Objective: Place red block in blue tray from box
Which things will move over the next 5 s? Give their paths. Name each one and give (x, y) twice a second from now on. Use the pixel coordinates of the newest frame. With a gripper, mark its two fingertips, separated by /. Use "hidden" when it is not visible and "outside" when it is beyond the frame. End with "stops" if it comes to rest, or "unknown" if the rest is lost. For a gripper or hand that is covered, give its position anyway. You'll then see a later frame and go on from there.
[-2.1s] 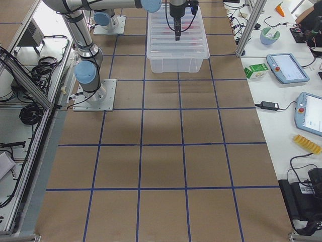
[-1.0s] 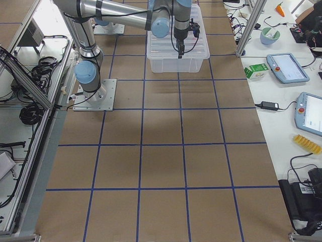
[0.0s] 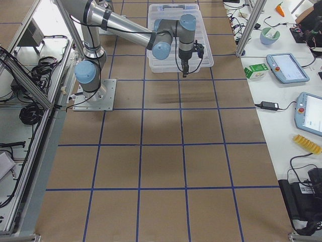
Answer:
clear plastic box lid: (179, 37) (180, 41) (180, 45) stops
robot's left gripper: outside outside outside outside outside outside (171, 2)/(171, 9) (169, 12)/(170, 19) (168, 18)/(170, 24) (166, 22)/(168, 29) (165, 26)/(167, 32)
robot's right gripper: (183, 69)/(185, 79) (185, 75)/(186, 86) (185, 78)/(185, 89) (184, 79)/(185, 90) (184, 72)/(184, 83) (179, 50)/(180, 61) (176, 32)/(176, 42) stops

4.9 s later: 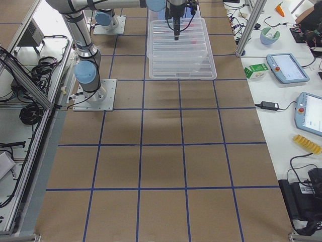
clear plastic box lid: (181, 47) (181, 47) (181, 47) (181, 47) (181, 47) (181, 47) (181, 47) (181, 47) (181, 47) (181, 43) (180, 38)
robot's left gripper: (165, 25)/(167, 31) (166, 27)/(167, 33) (165, 30)/(167, 34) (167, 30)/(168, 32) (171, 16)/(172, 18) outside/(177, 1) (174, 0)/(174, 2) (172, 9)/(172, 11) (173, 11)/(173, 14) outside outside
robot's right gripper: (176, 31)/(176, 40) (176, 31)/(176, 40) (176, 31)/(176, 40) (178, 36)/(179, 46) (180, 53)/(181, 64) (182, 69)/(185, 80) (183, 76)/(185, 87) (182, 78)/(186, 90) (179, 85)/(182, 97) (179, 79)/(182, 91) (180, 71)/(184, 83)

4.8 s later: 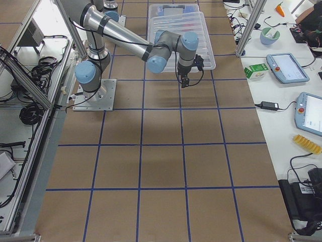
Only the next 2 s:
clear plastic box lid: (181, 41) (179, 34) (179, 30) stops
robot's right gripper: (180, 76)/(183, 88) (181, 67)/(185, 78) (181, 63)/(185, 73) (186, 59)/(191, 70) (187, 41)/(191, 52)

